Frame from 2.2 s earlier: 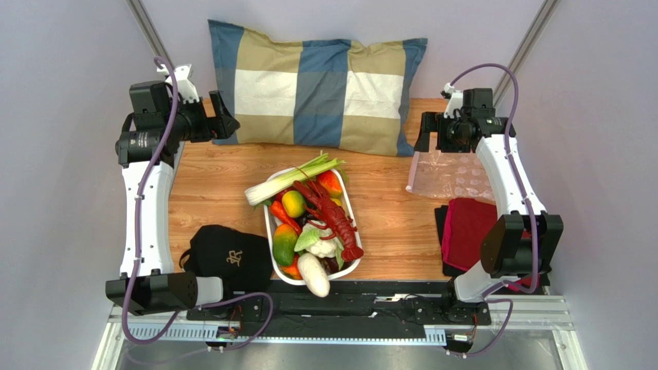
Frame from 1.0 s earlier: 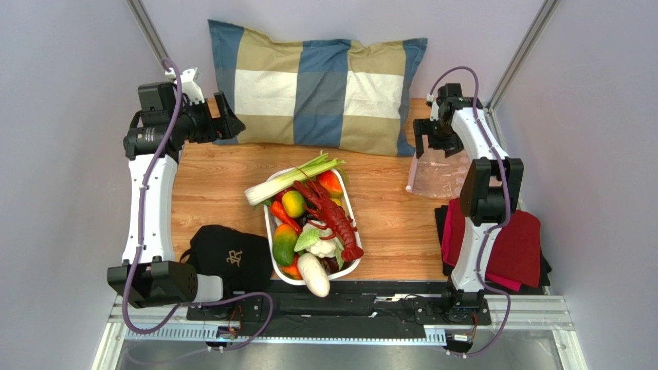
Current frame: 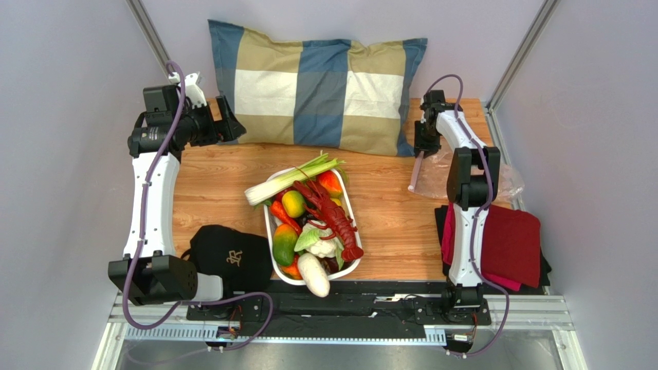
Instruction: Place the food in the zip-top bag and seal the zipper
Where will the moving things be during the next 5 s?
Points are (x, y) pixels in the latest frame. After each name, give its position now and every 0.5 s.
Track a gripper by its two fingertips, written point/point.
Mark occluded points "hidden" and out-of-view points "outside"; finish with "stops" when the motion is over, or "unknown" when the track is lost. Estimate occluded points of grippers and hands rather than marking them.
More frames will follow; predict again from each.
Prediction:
clear zip-top bag: (465, 173) (465, 172) (465, 172) (465, 171) (458, 161) (436, 155) (415, 161) (410, 165) stops
robot's left gripper: (218, 135)/(244, 129) (221, 134)/(247, 131) (229, 128)/(253, 129) (227, 127)/(252, 128) (235, 126)/(258, 131) (316, 121)/(332, 133) (365, 118)/(381, 124) (371, 117)/(384, 119) (375, 122)/(387, 122) (378, 119)/(390, 119) (378, 124)/(387, 124)
robot's right gripper: (418, 156)/(424, 157) (422, 157)/(422, 157) (413, 151)/(438, 153) (410, 166)/(423, 166) (412, 168)/(412, 168) (408, 137)/(408, 137) (397, 155)/(397, 155) (391, 164)/(391, 164) stops

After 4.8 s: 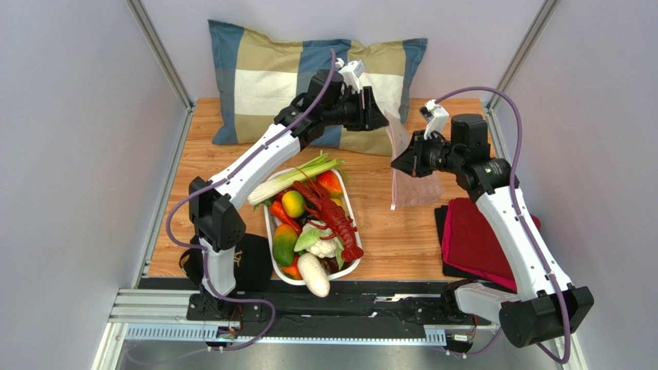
clear zip-top bag: (413, 168) (415, 170) (418, 173) (418, 176) (417, 174) (409, 170) (388, 170) stops
robot's left gripper: (378, 123)/(389, 123) (382, 129)/(392, 129) (394, 146)/(394, 146) (397, 148)/(397, 148) (394, 148)/(394, 148) (381, 140)/(381, 140) (360, 136)/(372, 146) (293, 128)/(306, 142) (306, 153)/(311, 175) (326, 144)/(335, 163) (321, 156)/(332, 171)
robot's right gripper: (391, 164)/(391, 164) (390, 165)/(390, 165) (384, 166)/(399, 162) (388, 161)/(403, 159) (402, 156)/(403, 156) (422, 153)/(422, 153) (404, 152)/(404, 152) stops

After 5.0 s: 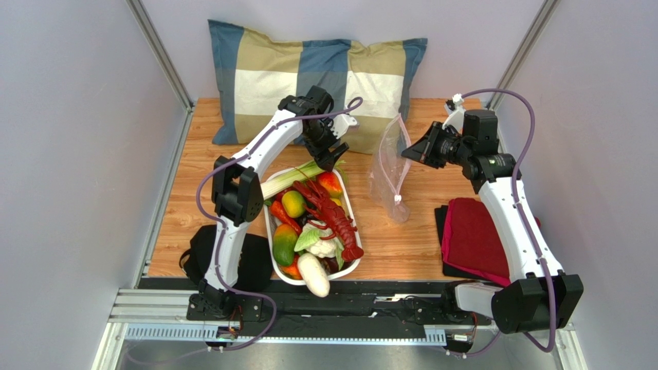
celery stalk: (292, 178) (291, 176) (283, 168) (277, 135) (292, 94) (347, 83) (381, 84) (388, 88) (387, 101) (392, 102) (394, 100)
robot's left gripper: (321, 155)/(332, 171) (321, 160)/(324, 164) (310, 143)/(310, 143) (292, 113)/(292, 113) (297, 47)/(297, 47) (360, 35)/(360, 35) (394, 46)/(394, 46) (398, 49)/(398, 49) (402, 59)/(402, 59) (405, 61)/(405, 61) (408, 56)/(408, 56)
robot's right gripper: (403, 153)/(403, 153) (403, 153)/(403, 153) (403, 152)/(403, 152) (402, 152)/(402, 152) (392, 146)/(392, 146) (383, 148)/(383, 148) (379, 146)/(379, 146) stops

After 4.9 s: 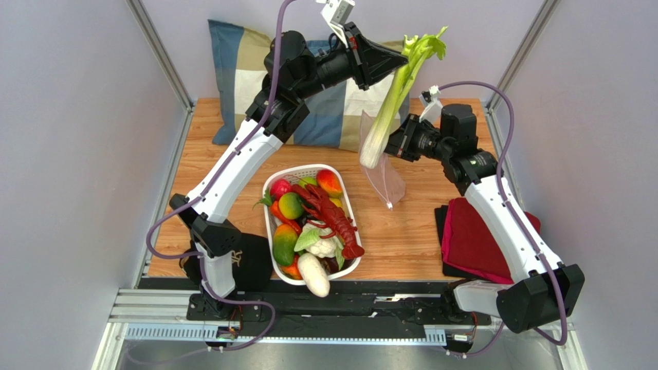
clear zip-top bag: (381, 161) (380, 162) (371, 164) (365, 164) (364, 164) (379, 170) (393, 176) (385, 172) (379, 170) stops
celery stalk: (394, 100) (396, 102) (376, 123) (369, 117) (369, 135) (375, 152) (388, 185) (383, 184) (379, 183) stops
robot's left gripper: (408, 57)/(408, 57) (409, 56)/(409, 56) (388, 75)/(388, 75) (381, 69)/(381, 69) (383, 111)/(383, 111) (384, 119)/(384, 119) (368, 118)/(390, 124) (294, 142)/(310, 161) (282, 189)/(292, 213) (291, 191)/(298, 216) (287, 196)/(293, 217)
robot's right gripper: (374, 146)/(374, 146) (373, 146)/(373, 146) (373, 143)/(373, 143) (371, 136)/(371, 136) (375, 122)/(375, 122) (387, 125)/(387, 125) (396, 145)/(396, 145) (396, 151)/(396, 151) stops

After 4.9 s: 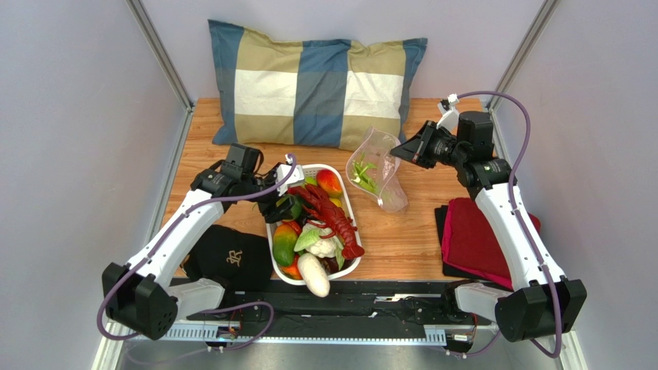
green-yellow citrus fruit: (290, 207) (339, 158) (368, 154) (389, 174) (399, 181) (396, 182) stops
white radish: (314, 274) (314, 274) (314, 274) (314, 274) (314, 274) (314, 274) (314, 274) (313, 274) (312, 271) (367, 192) (385, 159)
robot's left gripper: (288, 196)/(293, 217) (318, 134)/(325, 160) (374, 140)/(379, 167) (305, 136)/(317, 166) (278, 227)/(278, 259) (316, 263)/(296, 291) (326, 267)/(300, 287) (324, 276)/(301, 291) (318, 271)/(302, 284) (375, 174)/(370, 197) (393, 136)/(400, 163)

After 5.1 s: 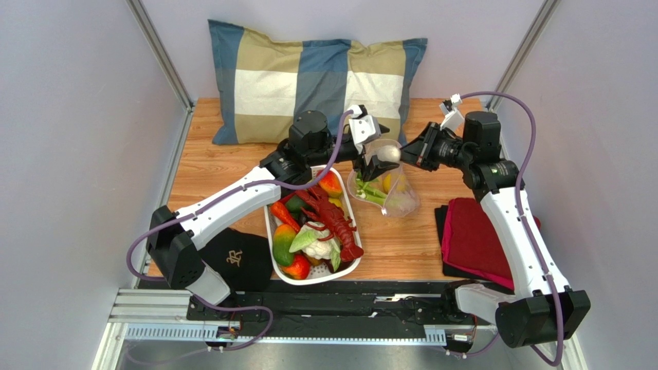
clear zip-top bag: (383, 180) (386, 178) (390, 169) (390, 170) (391, 171) (391, 171) (390, 171) (390, 171) (389, 172) (391, 172) (395, 169)
celery stalk: (381, 193) (382, 191) (388, 181) stops
green-yellow citrus fruit: (394, 183) (397, 184) (404, 180) (400, 168) (398, 160) (397, 161) (395, 162) (393, 162) (392, 163) (394, 161) (399, 157)
white radish: (386, 156) (383, 176) (388, 164) (400, 177) (409, 185) stops
red-orange mango: (329, 184) (329, 184) (329, 184) (329, 184) (329, 184) (329, 185) (328, 184) (324, 169) (351, 134) (383, 118) (393, 154)
robot's left gripper: (391, 133)/(400, 165) (328, 109)/(347, 132) (331, 140)/(348, 153) (350, 140)/(364, 149) (320, 156)/(344, 156) (318, 186)/(341, 179) (320, 186)/(339, 179) (316, 176)/(332, 169) (330, 110)/(349, 115) (381, 111)/(397, 129) (374, 115)/(395, 143)
robot's right gripper: (392, 154)/(392, 154) (395, 149)/(395, 149) (402, 136)/(402, 136) (401, 137)/(401, 137) (407, 140)/(407, 140) (407, 140)/(407, 140) (406, 141)/(406, 141) (406, 141)/(406, 141) (403, 141)/(403, 141) (400, 140)/(400, 140) (405, 132)/(405, 132)

